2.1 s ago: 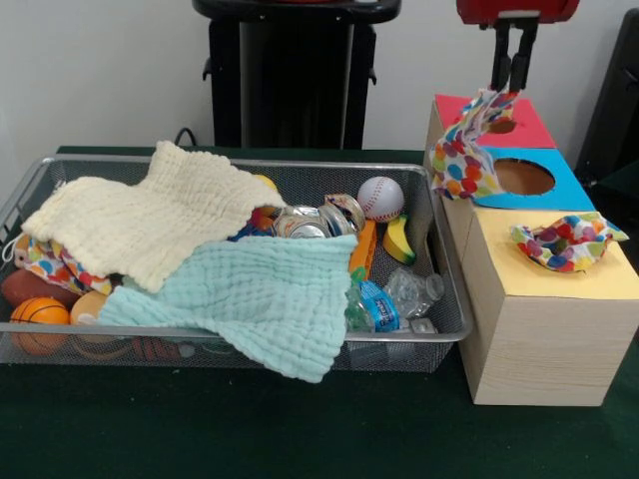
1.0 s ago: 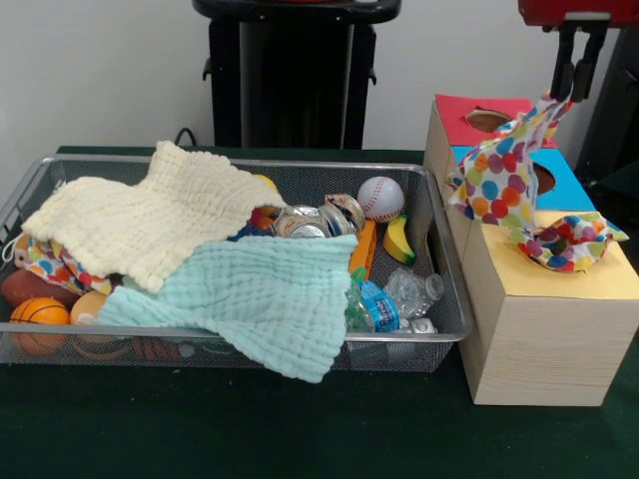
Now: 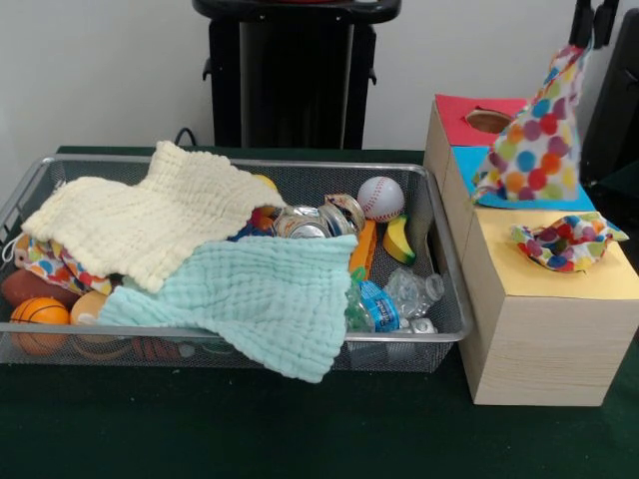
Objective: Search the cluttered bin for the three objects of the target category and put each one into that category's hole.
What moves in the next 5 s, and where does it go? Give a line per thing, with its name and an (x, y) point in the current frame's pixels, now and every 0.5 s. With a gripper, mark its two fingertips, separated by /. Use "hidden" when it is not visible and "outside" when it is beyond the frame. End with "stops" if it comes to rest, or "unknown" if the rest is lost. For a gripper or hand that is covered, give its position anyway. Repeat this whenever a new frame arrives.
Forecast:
polka-dot cloth: (535, 143) (609, 94) (606, 74) (597, 94) (596, 118) (597, 129) (579, 155) (549, 192) (539, 214) (572, 195) (614, 157)
gripper: (581, 44)/(581, 44) outside outside outside (612, 3)/(612, 3) (619, 7)/(619, 7) (615, 20)/(615, 20) (570, 72)/(570, 72) (560, 109)/(560, 109) (601, 85)/(601, 85) outside

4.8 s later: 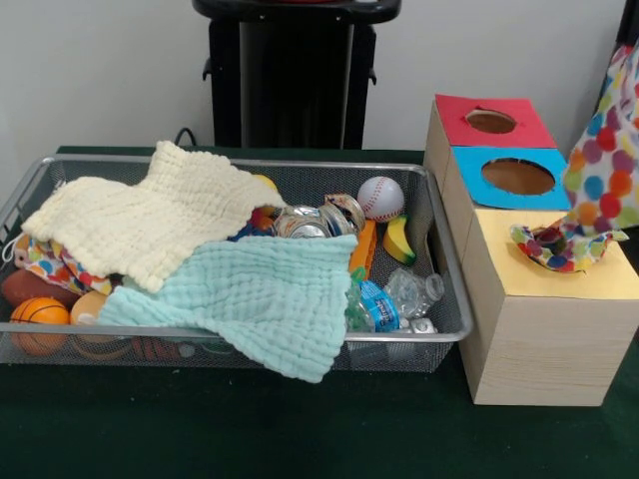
polka-dot cloth: (607, 166) (625, 144) (595, 146) (562, 159) (548, 172) (527, 192) (507, 202) (507, 202) (515, 202) (494, 209) (445, 237)
gripper: (634, 37)/(634, 37) outside (635, 32)/(635, 32) (598, 69)/(598, 69) (590, 89)/(590, 89) (561, 128)/(561, 128) (518, 163)/(518, 163) (533, 180)/(533, 180) (565, 185)/(565, 185) (496, 189)/(496, 189) (424, 181)/(424, 181)

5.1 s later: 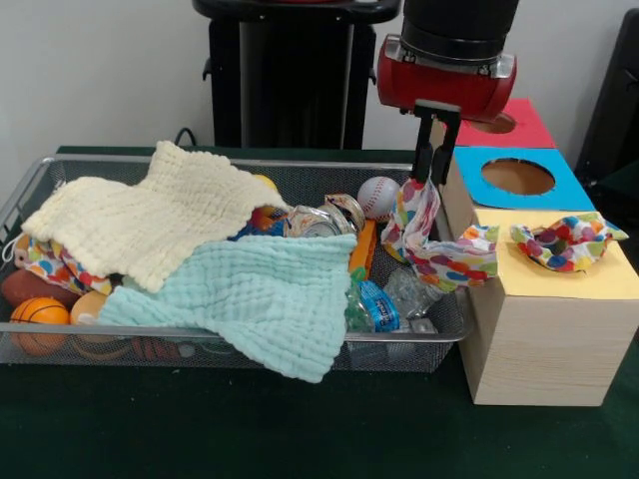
polka-dot cloth: (435, 242) (446, 229) (481, 181) (500, 150) (523, 133) (548, 138) (555, 149) (545, 165) (520, 180) (518, 187) (556, 145)
gripper: (420, 181)/(420, 181) (459, 175)/(459, 175) (507, 108)/(507, 108) (526, 52)/(526, 52) (538, 25)/(538, 25) (561, 31)/(561, 31) (576, 43)/(576, 43) (570, 72)/(570, 72) (562, 114)/(562, 114) (565, 128)/(565, 128) (593, 60)/(593, 60)

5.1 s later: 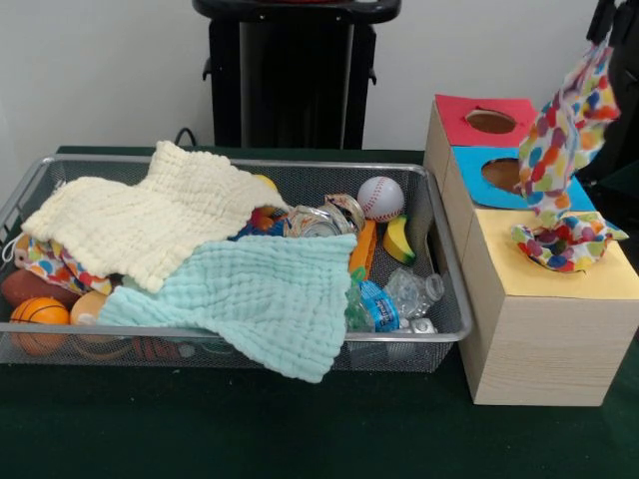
polka-dot cloth: (564, 137) (592, 116) (608, 115) (605, 134) (584, 164) (564, 186) (555, 196) (540, 201) (518, 211) (505, 216) (503, 215)
gripper: (598, 41)/(598, 41) (621, 3)/(621, 3) (630, 6)/(630, 6) (624, 31)/(624, 31) (619, 93)/(619, 93) (611, 137)/(611, 137) (602, 150)/(602, 150) (585, 161)/(585, 161) (534, 180)/(534, 180) (524, 198)/(524, 198) (551, 210)/(551, 210)

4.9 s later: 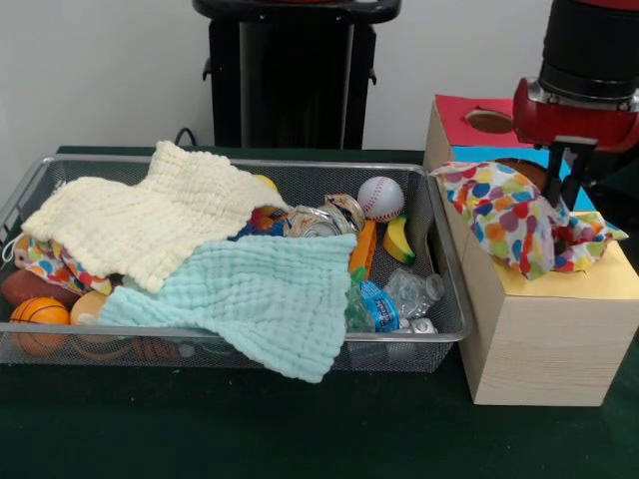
polka-dot cloth: (501, 215) (511, 218) (508, 226) (523, 231) (539, 233) (541, 233) (539, 233) (542, 238) stops
gripper: (535, 205)/(535, 205) (557, 213)/(557, 213) (529, 225)/(529, 225) (528, 247)/(528, 247) (553, 270)/(553, 270) (561, 271)/(561, 271) (559, 268)/(559, 268) (554, 276)/(554, 276) (547, 286)/(547, 286) (554, 288)/(529, 283) (555, 289)/(526, 283)

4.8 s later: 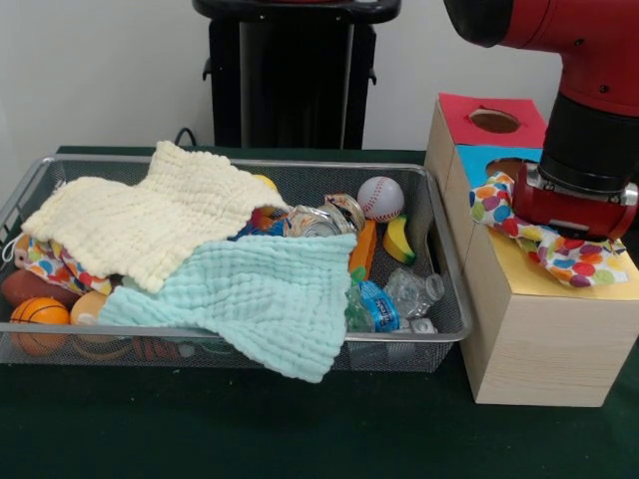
gripper: (555, 289)/(526, 283) (554, 289)/(525, 284) (539, 287)/(533, 286) (534, 285)/(534, 285) (546, 255)/(546, 255) (573, 201)/(573, 201) (573, 192)/(573, 192) (536, 200)/(536, 200) (530, 192)/(530, 192) (533, 167)/(533, 167) (517, 174)/(517, 174)

